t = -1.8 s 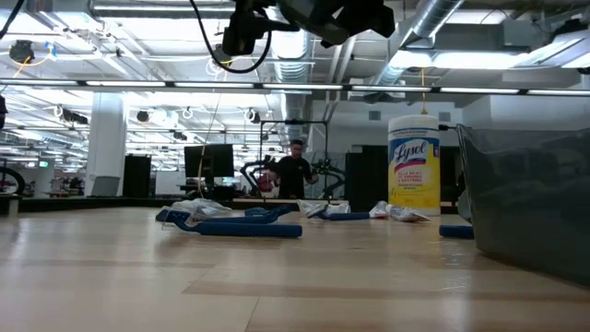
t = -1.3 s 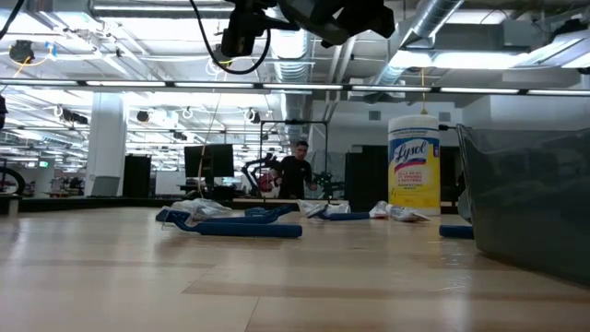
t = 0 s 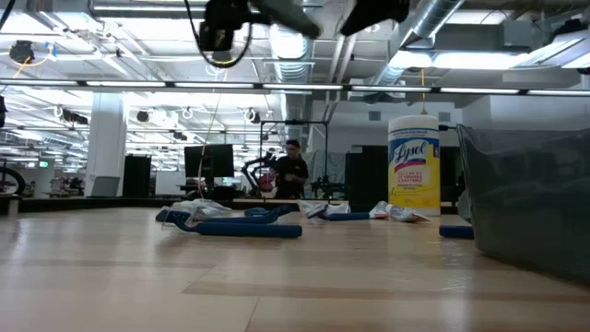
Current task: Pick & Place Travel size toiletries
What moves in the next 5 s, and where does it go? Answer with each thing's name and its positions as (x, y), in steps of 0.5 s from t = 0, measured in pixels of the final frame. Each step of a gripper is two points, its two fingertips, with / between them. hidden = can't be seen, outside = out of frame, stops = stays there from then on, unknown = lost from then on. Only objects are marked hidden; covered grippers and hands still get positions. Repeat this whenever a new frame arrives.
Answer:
gray travel bottle: (280, 11) (172, 15) hidden hidden hidden hidden hidden hidden hidden hidden hidden
robot's left gripper: (271, 22)/outside outside outside outside outside outside outside outside outside (78, 4)/outside (84, 6)/outside
robot's right gripper: (339, 1)/(347, 34) outside/(403, 20) outside/(402, 26) outside/(402, 26) outside/(401, 26) outside/(399, 28) outside/(399, 28) (393, 2)/(395, 32) (417, 44)/(433, 62) (516, 128)/(521, 130) (556, 162)/(522, 168)

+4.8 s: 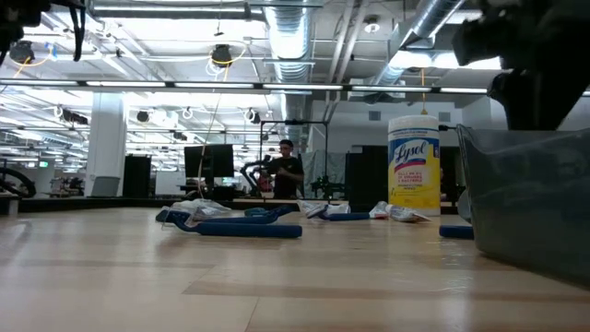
gray travel bottle: (494, 207) (494, 207) (494, 207) (484, 208) (422, 208) (305, 207) (236, 207) stops
blue disposable razor: (498, 230) (498, 230) (488, 230) (485, 231) (490, 232) (502, 234) (509, 236) stops
blue razor with clear cap: (231, 227) (231, 227) (231, 227) (231, 227) (228, 227) (221, 228) (217, 228) stops
robot's left gripper: (83, 6)/outside (88, 6)/outside (90, 5)/outside (90, 3)/outside (95, 4)/outside (109, 7)/outside (221, 47)/outside (257, 126)/(228, 99) (260, 195)/(229, 185) (262, 204)/(228, 198) (246, 226)/(206, 223)
robot's right gripper: (535, 139)/(513, 149) (561, 204)/(517, 200) (557, 220)/(505, 217) (549, 239)/(511, 234) (514, 214)/(504, 214) (446, 140)/(442, 145) (415, 25)/(406, 55) outside/(424, 21) outside/(428, 21) stops

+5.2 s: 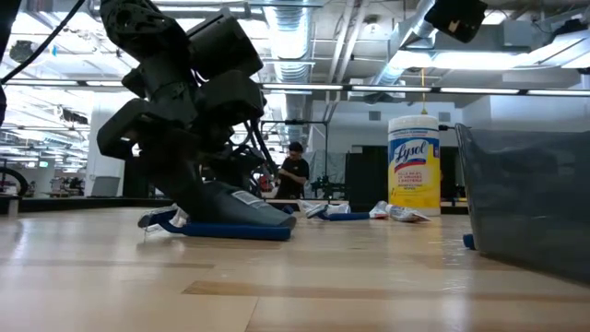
gray travel bottle: (237, 207) (242, 205) (249, 180) hidden hidden hidden hidden hidden hidden hidden hidden
robot's left gripper: (248, 226)/(210, 224) (247, 224)/(223, 225) (251, 200)/(234, 196) (136, 86)/(107, 51) outside outside outside outside outside outside outside
robot's right gripper: outside/(428, 22) outside/(428, 22) outside/(428, 21) outside/(427, 20) outside/(423, 23) outside/(415, 23) outside/(411, 33) (469, 68)/(467, 90) (482, 152)/(499, 158) (493, 201)/(509, 205) (498, 207)/(514, 213)

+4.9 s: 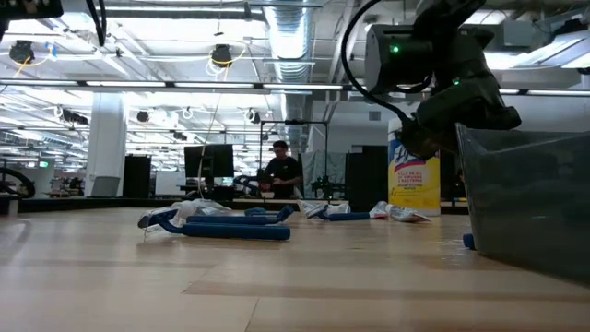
blue disposable razor: (509, 236) (503, 236) (500, 236) (497, 235) (497, 235) (497, 235) (495, 236) (493, 236) (490, 237) (484, 239) (484, 239)
robot's right gripper: (495, 206)/(512, 212) (521, 234)/(534, 237) (513, 233)/(516, 235) (426, 172)/(420, 179) (469, 159)/(468, 159) (518, 187)/(518, 187) (567, 207)/(567, 207) (567, 220)/(567, 220) (518, 226)/(518, 226) (418, 169)/(418, 169) (507, 201)/(507, 201)

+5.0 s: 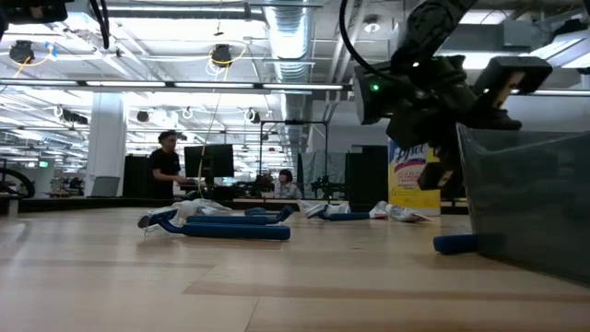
blue disposable razor: (484, 239) (484, 239) (484, 239) (480, 239) (471, 238) (461, 237) stops
robot's left gripper: outside outside outside outside (121, 12)/outside (261, 62)/(256, 21) (347, 137)/(337, 118) (411, 165)/(402, 157) (433, 201)/(428, 200) (437, 210)/(435, 212) (436, 229)/(436, 237)
robot's right gripper: (507, 201)/(507, 201) (516, 218)/(516, 218) (512, 232)/(512, 232) (455, 224)/(455, 224) (329, 104)/(329, 104) outside outside outside outside stops

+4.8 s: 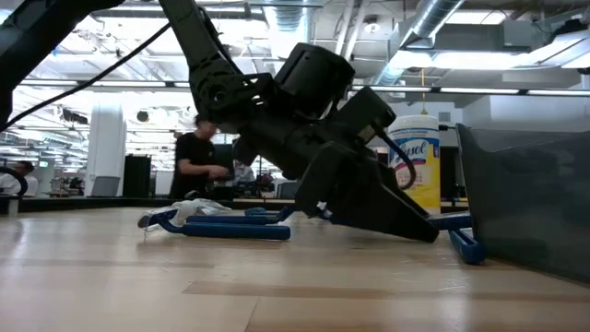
blue disposable razor: (459, 237) (454, 235) (437, 229) (419, 222) (391, 190) (344, 76) (306, 14) (302, 4) (304, 1) hidden hidden
robot's left gripper: (437, 229)/(435, 237) (435, 230)/(436, 235) (434, 232)/(435, 234) (431, 235)/(431, 236) (385, 206)/(385, 207) (336, 96)/(337, 95) (294, 19)/(295, 18) (292, 18)/(293, 17) (294, 5)/(295, 4) outside (296, 0)/outside
robot's right gripper: outside outside outside outside outside outside outside/(345, 22) outside/(314, 6) outside/(314, 8) outside/(310, 1) outside

